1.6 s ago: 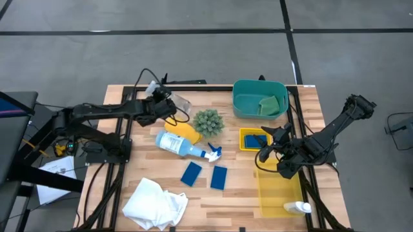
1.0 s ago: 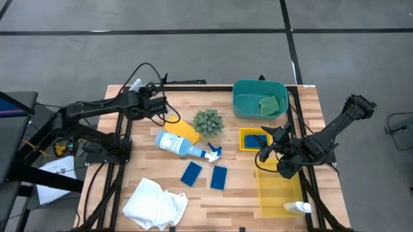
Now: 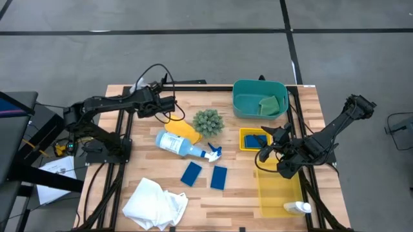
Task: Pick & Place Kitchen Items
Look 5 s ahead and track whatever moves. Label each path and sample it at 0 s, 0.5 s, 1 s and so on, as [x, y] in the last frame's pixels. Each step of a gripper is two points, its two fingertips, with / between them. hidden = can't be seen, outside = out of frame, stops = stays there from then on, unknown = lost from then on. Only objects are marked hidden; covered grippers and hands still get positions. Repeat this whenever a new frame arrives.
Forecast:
robot's left gripper: [142, 89]/[137, 92] [144, 89]/[138, 93] [146, 88]/[138, 95] [149, 87]/[141, 94] [149, 85]/[141, 93] [152, 93]/[144, 101] [156, 87]/[158, 99] [143, 86]/[154, 91] [148, 92]/[158, 97] [146, 90]/[158, 95] [143, 87]/[156, 90]

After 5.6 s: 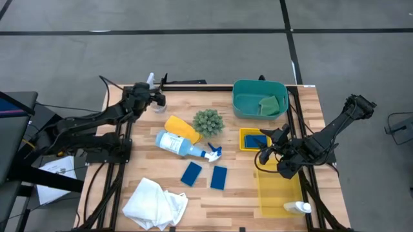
clear spray bottle: [156, 96] [157, 97] [160, 96] [164, 101] [170, 113] [180, 136] [200, 161] [219, 179] [238, 188] [249, 191] [259, 195]
robot's left gripper: [148, 86]/[159, 88] [152, 84]/[158, 86] [153, 83]/[158, 85] [159, 88]/[163, 91] [165, 99]/[168, 104] [173, 120]/[174, 127] [200, 153]/[199, 161] [222, 171]/[220, 179] [246, 184]/[244, 192] [259, 193]/[258, 201] [268, 199]/[266, 208]
robot's right gripper: [253, 138]/[260, 130] [253, 138]/[259, 130] [253, 138]/[259, 130] [254, 136]/[260, 129] [256, 123]/[264, 117] [259, 115]/[268, 110] [260, 115]/[268, 110] [267, 108]/[275, 103] [272, 106]/[281, 101] stops

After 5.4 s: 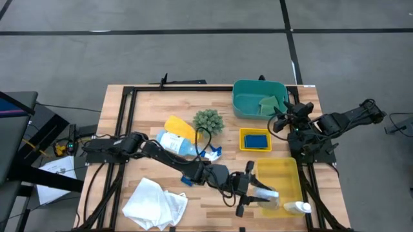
clear spray bottle: [267, 198] [269, 199] [272, 199] [274, 201] [277, 202] stops
robot's left gripper: [272, 193]/[270, 201] [278, 194]/[277, 202] [278, 193]/[277, 201] [278, 194]/[277, 202] [277, 197]/[276, 204] [277, 199]/[275, 208] [276, 198]/[274, 206] [259, 187]/[257, 196] [214, 156]/[214, 163] [174, 130]/[175, 138] [171, 123]/[173, 131]
robot's right gripper: [274, 107]/[283, 102] [274, 107]/[283, 102] [274, 107]/[283, 102] [274, 106]/[283, 102] [274, 106]/[283, 102] [274, 107]/[283, 102] [273, 108]/[282, 103] [272, 111]/[280, 106] [271, 114]/[279, 109] [263, 126]/[270, 120] [265, 122]/[272, 116]

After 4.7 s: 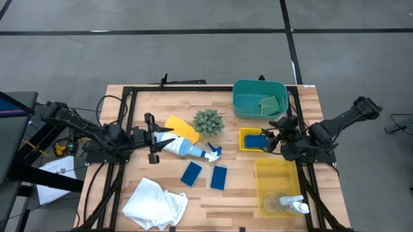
robot's left gripper: [174, 130]/[175, 138] [170, 118]/[173, 126] [169, 105]/[173, 113] [169, 102]/[173, 110] [171, 103]/[175, 111] [188, 110]/[192, 120] [207, 122]/[207, 134] [204, 138]/[201, 150] [204, 149]/[201, 161] [210, 151]/[206, 163] [208, 150]/[205, 161]
robot's right gripper: [262, 129]/[269, 122] [268, 116]/[275, 109] [268, 109]/[276, 102] [268, 109]/[275, 101] [267, 109]/[275, 101] stops

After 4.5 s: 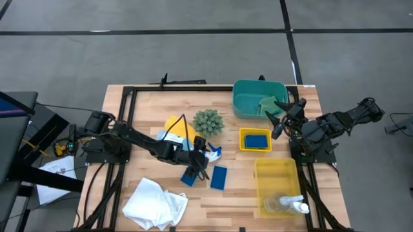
blue spray bottle: [184, 146] [184, 146] [184, 146] [184, 146] [182, 147] [182, 148] [182, 148] [184, 146] [189, 146] [193, 145] [204, 146]
robot's left gripper: [210, 151]/[206, 163] [208, 150]/[205, 161] [207, 149]/[204, 160] [206, 150]/[204, 159] [205, 152]/[203, 157] [204, 155]/[203, 160] [199, 149]/[198, 155] [187, 136]/[188, 143] [187, 134]/[187, 141] [189, 137]/[189, 144] [204, 139]/[204, 145]

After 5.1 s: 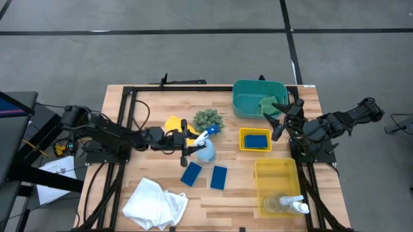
robot's left gripper: [206, 139]/[206, 145] [208, 134]/[208, 144] [205, 131]/[206, 144] [186, 133]/[185, 147] [180, 123]/[183, 136] [176, 109]/[182, 120] [174, 101]/[181, 112] stops
robot's right gripper: [264, 113]/[272, 104] [264, 114]/[271, 105] [263, 115]/[270, 106] [261, 120]/[267, 110] [247, 139]/[249, 127] [231, 149]/[233, 136] [215, 150]/[220, 138] [208, 148]/[213, 137] [206, 143]/[211, 132] [203, 141]/[207, 130] [203, 141]/[206, 130]

